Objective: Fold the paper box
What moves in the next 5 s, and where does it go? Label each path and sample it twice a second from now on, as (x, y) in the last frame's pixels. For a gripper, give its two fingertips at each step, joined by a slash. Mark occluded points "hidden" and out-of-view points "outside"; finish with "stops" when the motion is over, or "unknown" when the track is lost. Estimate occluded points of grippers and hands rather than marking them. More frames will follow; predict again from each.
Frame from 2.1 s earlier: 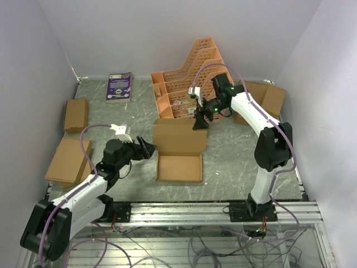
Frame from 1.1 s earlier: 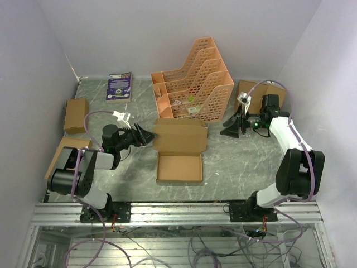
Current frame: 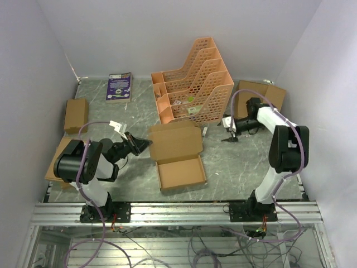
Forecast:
brown cardboard box with hinged lid: (177, 156) (171, 144) (171, 145) (172, 145) (174, 146) stops
small white toy figure: (205, 132) (205, 132) (205, 132) (202, 128) (193, 142) (179, 157) (170, 164) (173, 167) (175, 165) (174, 163) (174, 162)
robot's left gripper: (152, 141)/(152, 141) (144, 135)/(144, 135) (145, 136)/(145, 136) (146, 136)/(146, 136) (148, 138)/(148, 138) (151, 137)/(151, 137) stops
robot's right gripper: (221, 141)/(217, 126) (207, 137)/(202, 128) (207, 137)/(204, 134) (204, 130)/(203, 127) (189, 149)/(189, 147) (175, 156)/(176, 155) (167, 163)/(168, 162) (168, 165)/(171, 163) (171, 162)/(175, 158) (174, 156)/(179, 152) (172, 166)/(176, 158)

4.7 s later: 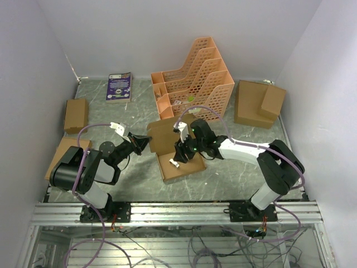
brown cardboard box with hinged lid: (176, 147) (176, 147) (176, 147) (176, 147) (176, 147) (176, 147) (176, 147) (176, 145) (177, 140) (179, 139) (181, 140)
small white toy figure: (174, 162) (174, 161) (174, 161) (175, 158) (178, 154) (176, 158) (178, 160) (178, 157) (178, 151) (180, 149) (184, 149)
robot's left gripper: (151, 137)/(151, 137) (151, 137)/(151, 137) (151, 137)/(151, 137) (152, 137)/(152, 137) (152, 137)/(152, 137) (152, 137)/(152, 137) (152, 137)/(152, 137) (152, 137)/(152, 137) (153, 131)/(153, 131) (156, 134)/(156, 134) (161, 136)/(161, 136)
robot's right gripper: (174, 159)/(178, 153) (174, 167)/(177, 160) (176, 163)/(179, 159) (178, 160)/(180, 158) (181, 156)/(183, 154) (180, 158)/(182, 157) (181, 164)/(183, 162) (182, 157)/(184, 152) (207, 127)/(211, 110) (207, 127)/(210, 110) (205, 124)/(207, 111)

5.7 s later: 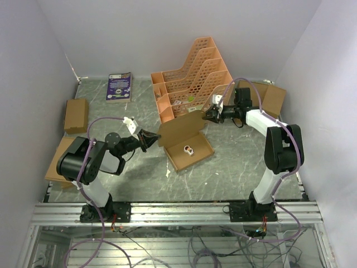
small white toy figure: (189, 150) (188, 150) (184, 153) (183, 156) (184, 158) (183, 155) (182, 151) (181, 150) (181, 149) (182, 151) (183, 152)
robot's left gripper: (161, 136)/(161, 136) (162, 134)/(162, 134) (160, 129)/(160, 129) (159, 128)/(159, 128) (161, 130)/(161, 130) (161, 128)/(161, 128) (161, 125)/(161, 125) (158, 122)/(158, 122) (161, 127)/(161, 127) (163, 134)/(163, 134) (165, 140)/(165, 140)
robot's right gripper: (202, 118)/(202, 115) (205, 120)/(205, 119) (204, 121)/(204, 121) (202, 126)/(202, 126) (202, 126)/(202, 126) (201, 126)/(202, 126) (201, 125)/(201, 125) (198, 119)/(199, 119) (199, 124)/(200, 124) (200, 127)/(201, 127) (201, 132)/(202, 132)

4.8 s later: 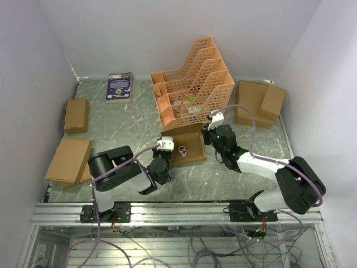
brown cardboard box with hinged lid: (184, 145) (185, 148) (185, 148) (186, 149) (185, 148) (185, 147) (185, 148) (187, 152) (188, 153) (188, 153) (185, 144)
small white toy figure: (182, 151) (185, 152) (185, 153) (185, 153) (184, 153) (183, 152) (183, 152) (184, 153) (186, 156) stops
robot's left gripper: (164, 138)/(164, 138) (166, 142)/(166, 142) (166, 143)/(166, 143) (164, 143)/(164, 143) (162, 137)/(162, 137) (163, 137)/(163, 137) (165, 143)/(165, 143) (165, 149)/(166, 149) (166, 150)/(172, 150) (164, 153)/(175, 153) (165, 153)/(176, 156)
robot's right gripper: (201, 130)/(202, 129) (202, 134)/(202, 133) (201, 134)/(202, 134) (201, 135)/(201, 135) (200, 136)/(201, 135) (200, 136)/(201, 135) (201, 139)/(202, 138) (201, 143)/(203, 142) (198, 151)/(209, 143) (198, 153)/(212, 142) (198, 154)/(211, 143)

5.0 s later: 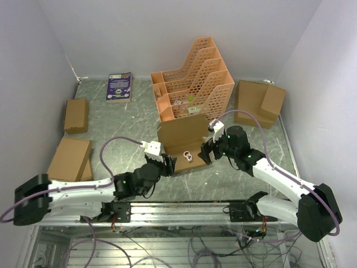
small white toy figure: (188, 156) (188, 156) (188, 156) (188, 156) (188, 156) (188, 156) (186, 154) (182, 149) (180, 146) (181, 146) hidden
robot's left gripper: (165, 153)/(176, 156) (150, 130)/(166, 134) (148, 127)/(159, 130) (152, 129)/(161, 133) (157, 130)/(160, 132) (161, 130)/(161, 130) (163, 129)/(163, 129) (160, 128)/(160, 128) (162, 126)/(162, 126) (164, 130)/(164, 130) (164, 133)/(164, 133)
robot's right gripper: (198, 154)/(211, 142) (207, 149)/(215, 136) (215, 130)/(217, 118) (208, 125)/(210, 115) (206, 121)/(208, 113) (203, 120)/(203, 119) (205, 120)/(205, 120) (200, 121)/(201, 120) (201, 120)/(202, 120) (203, 124)/(203, 124) (203, 127)/(204, 127)

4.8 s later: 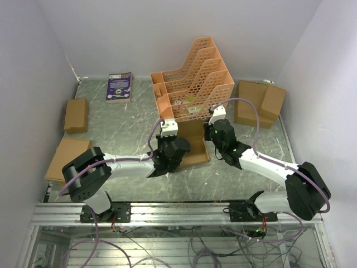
brown cardboard box with hinged lid: (187, 144) (187, 146) (187, 149) (187, 151) (185, 154) (180, 158) (180, 159) (178, 161) (176, 164) (176, 165) (175, 167)
small white toy figure: hidden hidden hidden (181, 150) hidden hidden hidden hidden hidden hidden (176, 160)
robot's left gripper: (164, 131)/(164, 131) (164, 134)/(164, 134) (165, 139)/(165, 139) (164, 144)/(164, 144) (165, 152)/(167, 152) (165, 164)/(182, 164) (166, 169)/(185, 169) (180, 179)/(199, 182) (192, 178)/(211, 185) (169, 136)/(176, 136) (176, 154)/(178, 154)
robot's right gripper: (203, 126)/(204, 125) (204, 128)/(204, 128) (204, 133)/(205, 132) (204, 138)/(204, 138) (204, 144)/(204, 144) (202, 146)/(202, 145) (200, 147)/(201, 147) (200, 147)/(200, 147) (197, 150)/(198, 149) (197, 150)/(197, 150) (195, 152)/(195, 152)

